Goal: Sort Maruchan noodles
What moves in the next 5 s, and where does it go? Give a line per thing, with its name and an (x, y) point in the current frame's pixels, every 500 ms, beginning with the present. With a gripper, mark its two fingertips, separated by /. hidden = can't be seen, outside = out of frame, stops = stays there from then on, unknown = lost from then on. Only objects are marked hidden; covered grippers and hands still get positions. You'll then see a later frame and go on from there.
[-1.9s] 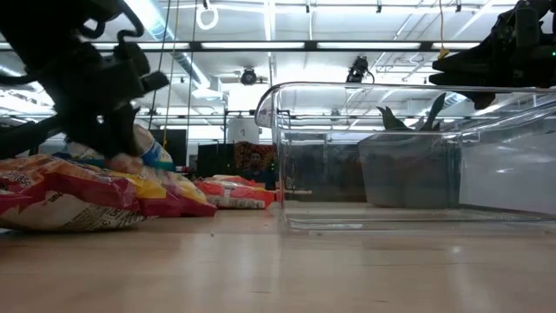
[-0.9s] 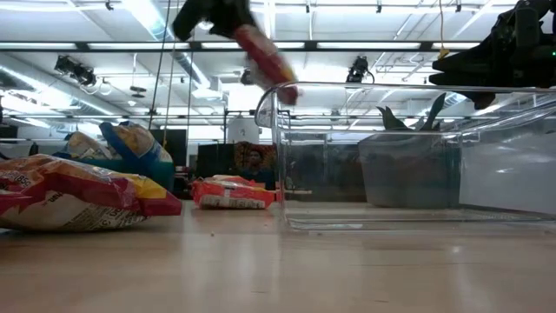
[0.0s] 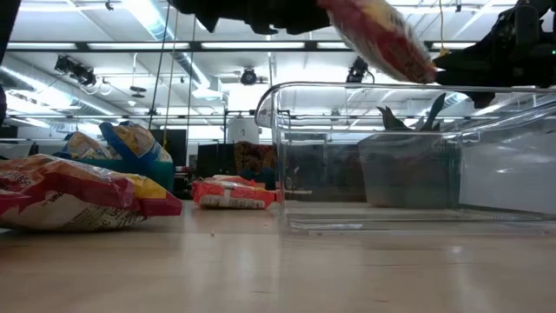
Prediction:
dark red Maruchan ramen packet: (380, 37) (387, 101) (379, 135) (373, 168) (371, 189) stops
robot's left gripper: (374, 5)/(374, 5) (390, 71)/(390, 72) (387, 80)/(385, 82) (310, 74)/(301, 79) (153, 120)/(132, 114) outside outside outside outside outside outside

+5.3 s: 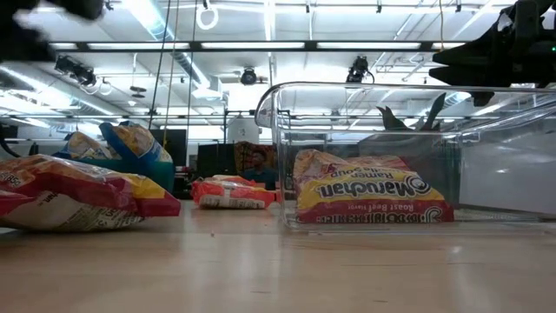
dark red Maruchan ramen packet: hidden (59, 72) (155, 59) (269, 38) (315, 73) (326, 100) (329, 125) (339, 140) (354, 148) (347, 148) (346, 148)
dark red Maruchan ramen packet: (73, 194) (96, 194) (100, 194) stops
robot's left gripper: outside outside outside outside outside (339, 46)/(340, 44) (296, 36)/(295, 19) (301, 15)/outside (353, 126)/(356, 125) (325, 85)/(325, 78) (178, 87)/(155, 69)

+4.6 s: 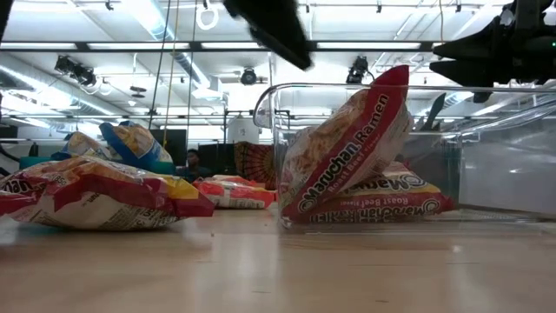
dark red Maruchan ramen packet: (103, 194) (103, 194) (103, 194) (104, 194) (108, 194) (107, 195) (110, 187) (127, 130) (235, 25) (301, 29) (312, 65)
robot's left gripper: (311, 68)/(309, 56) (156, 79)/(126, 57) (107, 23)/(51, 1) (70, 142)/outside (110, 161)/(48, 190) (121, 193)/(65, 223) (125, 196)/(102, 210) (164, 88)/(163, 89) outside outside (345, 25)/(346, 25)

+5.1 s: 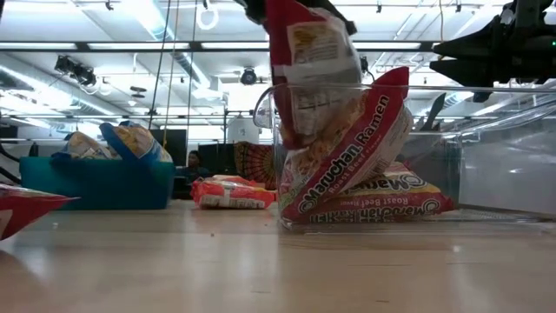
dark red Maruchan ramen packet: (346, 149) (350, 151) (351, 151) (351, 151) (357, 157) stops
dark red Maruchan ramen packet: (314, 71) (329, 69) (330, 74) (328, 77) (349, 82) (347, 83) stops
dark red Maruchan ramen packet: (13, 210) (13, 210) (13, 210) (13, 210) (13, 210) (13, 210) (13, 210) (13, 210) (12, 210) (9, 201) (29, 165)
robot's left gripper: (350, 29)/(351, 29) (375, 47)/(375, 47) (383, 47)/(390, 33) (330, 19)/(329, 2) (375, 60)/(376, 47) (303, 15)/outside (135, 142)/(102, 112) (80, 202)/(15, 175) (71, 233)/outside (38, 221)/(5, 207) (79, 123)/(78, 122)

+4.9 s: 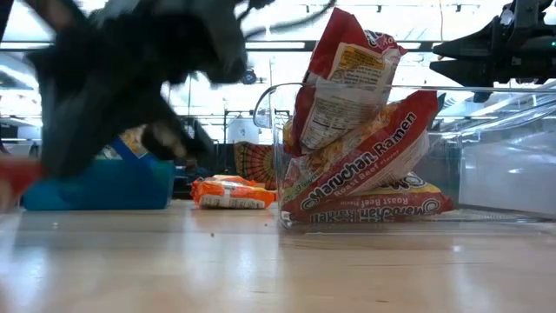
dark red Maruchan ramen packet: (7, 183) (125, 95) (280, 3) (370, 15) (427, 35) (463, 71) (473, 135) (480, 138) (486, 142) stops
robot's left gripper: (50, 179)/(49, 178) outside outside outside outside outside (440, 50)/(440, 49) (375, 74)/(375, 66) (290, 95)/(286, 86) (209, 17)/outside (193, 35)/(186, 30)
robot's right gripper: (432, 53)/(428, 67) (432, 53)/(428, 67) (432, 53)/(428, 67) (432, 53)/(428, 67) (432, 52)/(428, 67) (432, 52)/(428, 67) (432, 53)/(428, 67) (432, 53)/(428, 67) (432, 52)/(428, 67) (432, 52)/(428, 66) (436, 29)/(432, 47)

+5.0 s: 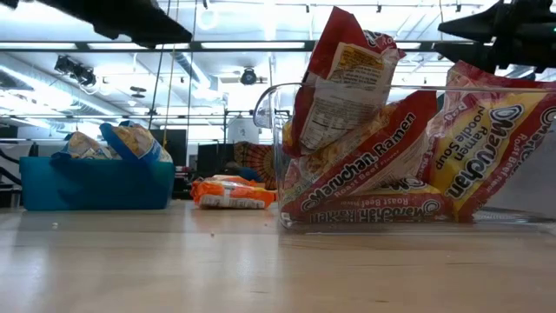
robot's left gripper: (192, 37)/(185, 31) (169, 29)/(167, 25) (165, 21)/(161, 15) stops
robot's right gripper: (436, 30)/(431, 48) (441, 14)/(436, 34) (426, 6)/(423, 26) (355, 35)/(359, 51) (278, 83)/(286, 93) (252, 134)/(260, 139) (249, 172)/(256, 170) (255, 185)/(258, 183) (254, 178)/(254, 178) (257, 133)/(257, 133) (249, 149)/(251, 148)

